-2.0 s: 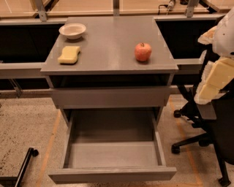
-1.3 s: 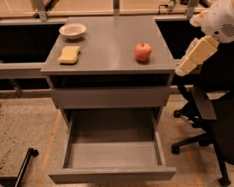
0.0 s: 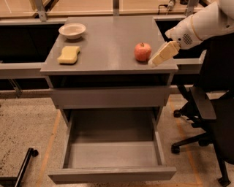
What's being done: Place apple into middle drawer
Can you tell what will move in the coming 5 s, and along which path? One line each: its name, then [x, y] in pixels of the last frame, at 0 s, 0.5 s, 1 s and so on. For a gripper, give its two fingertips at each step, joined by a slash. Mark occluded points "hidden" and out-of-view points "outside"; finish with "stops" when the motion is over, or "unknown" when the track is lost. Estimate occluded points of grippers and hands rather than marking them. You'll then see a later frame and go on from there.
red apple: [143, 52] [143, 52] [143, 52] [143, 52] [143, 52] [143, 51] [143, 52] [143, 53] [144, 52] [141, 62] [139, 71]
gripper with cream fingers: [151, 64]/[166, 34] [147, 67]/[164, 37] [140, 64]/[159, 37] [133, 61]/[153, 36] [131, 60]/[150, 38] [130, 60]/[146, 42] [131, 58]/[140, 46] [132, 57]/[138, 47] [134, 58]/[140, 46] [131, 68]/[136, 55] [129, 78]/[134, 64]

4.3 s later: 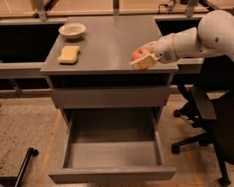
red apple: [142, 59] [139, 68] [134, 79] [132, 95] [130, 113] [129, 114] [128, 119] [129, 125] [127, 126] [121, 132] [115, 138]
gripper with cream fingers: [132, 65]/[137, 51] [129, 75]/[135, 61] [125, 85]/[130, 71] [123, 101]/[128, 87] [122, 119]/[127, 105] [121, 121]/[125, 106] [120, 127]/[124, 112] [121, 132]/[125, 117] [120, 133]/[124, 119] [114, 139]/[118, 125] [108, 145]/[112, 131]

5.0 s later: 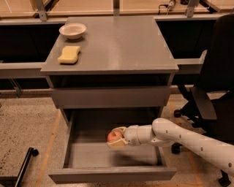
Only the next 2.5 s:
red apple: [115, 138] [112, 139] [109, 140] [108, 144] [106, 146] [106, 147]
gripper with cream fingers: [108, 145]/[112, 131] [106, 146]/[109, 132] [103, 147]/[106, 133] [102, 151]/[105, 138] [100, 153]/[104, 139] [99, 154]/[104, 140]

